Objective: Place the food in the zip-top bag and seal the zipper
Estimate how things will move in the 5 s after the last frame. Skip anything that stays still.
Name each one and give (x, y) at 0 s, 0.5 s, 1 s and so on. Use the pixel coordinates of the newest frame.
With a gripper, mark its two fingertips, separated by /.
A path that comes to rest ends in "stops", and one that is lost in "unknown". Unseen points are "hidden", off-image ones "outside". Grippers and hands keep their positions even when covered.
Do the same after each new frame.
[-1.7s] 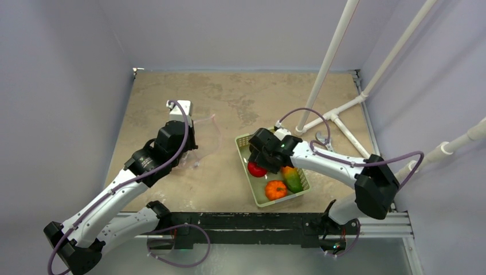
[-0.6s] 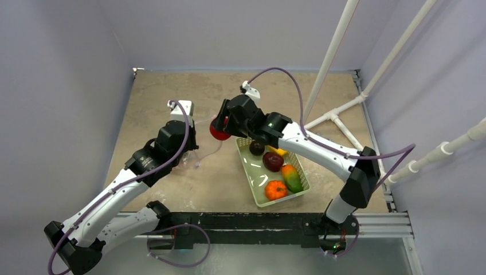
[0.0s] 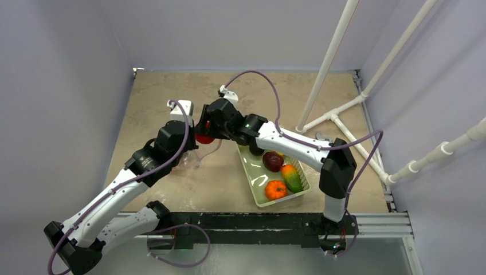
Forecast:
bright red round fruit: (204, 134) (189, 145) (182, 150) stops
dark red apple: (273, 161) (273, 161) (273, 161) (273, 161) (273, 161) (273, 161) (273, 161) (273, 162) (270, 162) (265, 158) (246, 138)
right gripper: (197, 130)/(212, 138) (197, 131)/(214, 136) (208, 138)/(225, 141) (230, 150)/(246, 152) (249, 151)/(265, 154) (260, 148)/(277, 151) (259, 152)/(277, 154) (258, 157)/(276, 158) (257, 159)/(274, 161) (256, 157)/(271, 158) (239, 137)/(254, 140)

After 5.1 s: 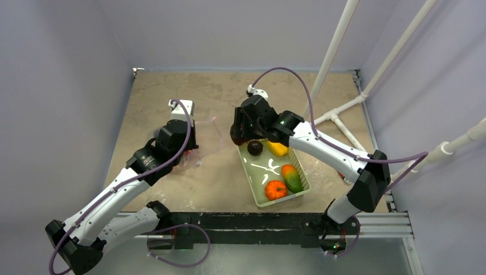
dark red apple: (240, 134) (212, 135) (200, 146) stops
dark purple plum: (255, 148) (255, 148) (255, 148) (255, 148) (255, 148) (255, 148) (255, 148) (255, 148) (256, 149) (243, 145) (226, 140)
right gripper: (235, 134)/(248, 138) (208, 136)/(220, 139) (198, 140)/(214, 141) (207, 139)/(224, 140) (224, 142)/(241, 144) (241, 146)/(257, 149) (245, 147)/(261, 150) (243, 147)/(261, 149) (247, 147)/(262, 149) (237, 143)/(249, 146) (221, 138)/(232, 142)

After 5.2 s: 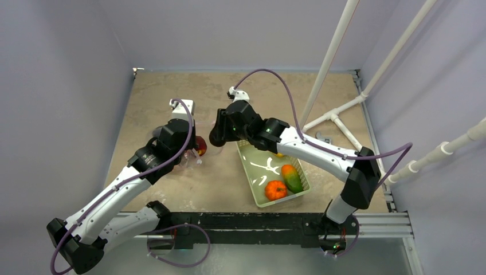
dark purple plum: (217, 137) (203, 138) (196, 140) (194, 139) hidden hidden hidden hidden hidden hidden (199, 135)
clear zip-top bag: (190, 143) (190, 143) (190, 143) (190, 143) (190, 143) (190, 143) (190, 143) (190, 143) (190, 141) (192, 137) (203, 129)
orange peach: hidden hidden hidden hidden hidden hidden hidden hidden hidden (180, 161) (218, 158)
left gripper: (194, 148)/(197, 147) (194, 148)/(197, 147) (191, 147)/(193, 147) (190, 147)/(192, 146) (190, 147)/(193, 146) (193, 147)/(195, 146) (193, 147)/(195, 146) (193, 147)/(195, 146) (191, 146)/(193, 145) (186, 145)/(188, 144) (179, 144)/(181, 143)
right gripper: (213, 135)/(224, 140) (199, 135)/(211, 140) (192, 138)/(205, 141) (191, 138)/(205, 142) (193, 137)/(210, 142) (204, 134)/(223, 142) (214, 146)/(231, 153) (211, 146)/(225, 152) (210, 138)/(216, 141) (209, 129)/(212, 132) (209, 107)/(211, 110)

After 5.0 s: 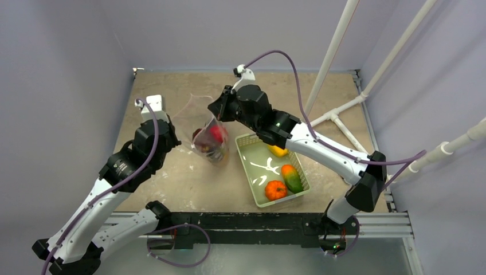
bright red round fruit: (216, 134) (216, 132) (219, 132) (216, 141) (206, 143) stops
dark red apple: (200, 139) (199, 145) (198, 138) (194, 142) (188, 142) stops
dark purple plum: (199, 135) (208, 135) (207, 125) (203, 136) (194, 136) (190, 137) (192, 137) stops
clear zip-top bag: (203, 129) (207, 139) (206, 131) (205, 140) (196, 136) (196, 137) (199, 137) stops
orange peach: (218, 158) (214, 159) (215, 155) (207, 161) (197, 166) (193, 166) stops
left gripper: (178, 144)/(181, 143) (187, 151)/(189, 149) (179, 142)/(181, 140) (184, 145)/(186, 143) (178, 139)/(180, 137) (181, 140)/(183, 139) (185, 143)/(187, 142) (187, 146)/(189, 144) (187, 148)/(189, 147) stops
right gripper: (209, 107)/(211, 110) (219, 128)/(221, 131) (221, 107)/(223, 110) (224, 120)/(227, 123) (219, 110)/(221, 113) (222, 114)/(229, 117) (229, 117)/(243, 122) (244, 132)/(260, 135) (250, 141)/(265, 143) (251, 147)/(266, 149) (255, 148)/(268, 150)

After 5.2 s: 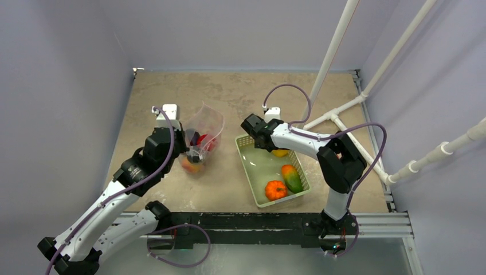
yellow bell pepper: (279, 149) (279, 148) (276, 147) (271, 147) (267, 146) (263, 149) (249, 131) (225, 114) (203, 116) (198, 126) (195, 132)
right gripper: (256, 147)/(270, 150) (258, 146)/(271, 149) (258, 144)/(272, 147) (257, 143)/(272, 146) (255, 143)/(271, 145) (253, 146)/(268, 147) (242, 129)/(255, 134) (219, 114)/(232, 125) (199, 118)/(213, 129) (194, 131)/(210, 136) (194, 136)/(212, 136)

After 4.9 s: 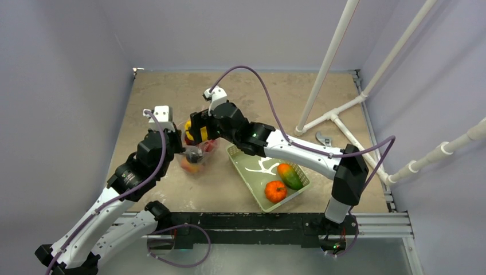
light green plastic basket: (268, 169) (268, 169) (268, 169) (268, 169) (268, 169) (268, 169) (268, 169) (268, 170) (267, 170) (265, 148) (260, 142)
small orange pumpkin: (276, 191) (276, 191) (276, 191) (276, 191) (276, 191) (276, 191) (276, 191) (274, 192) (262, 192) (259, 169) (257, 163)
green and orange mango: (289, 176) (289, 176) (289, 176) (289, 176) (289, 176) (289, 176) (289, 176) (289, 179) (282, 186) (278, 165) (276, 158)
right gripper: (191, 140)/(209, 140) (203, 128)/(223, 130) (230, 143)/(249, 146) (247, 171)/(263, 173) (253, 184)/(270, 185) (252, 184)/(268, 185) (242, 177)/(256, 178) (239, 181)/(249, 180) (235, 172)/(241, 171) (234, 149)/(240, 149) (230, 145)/(236, 145)

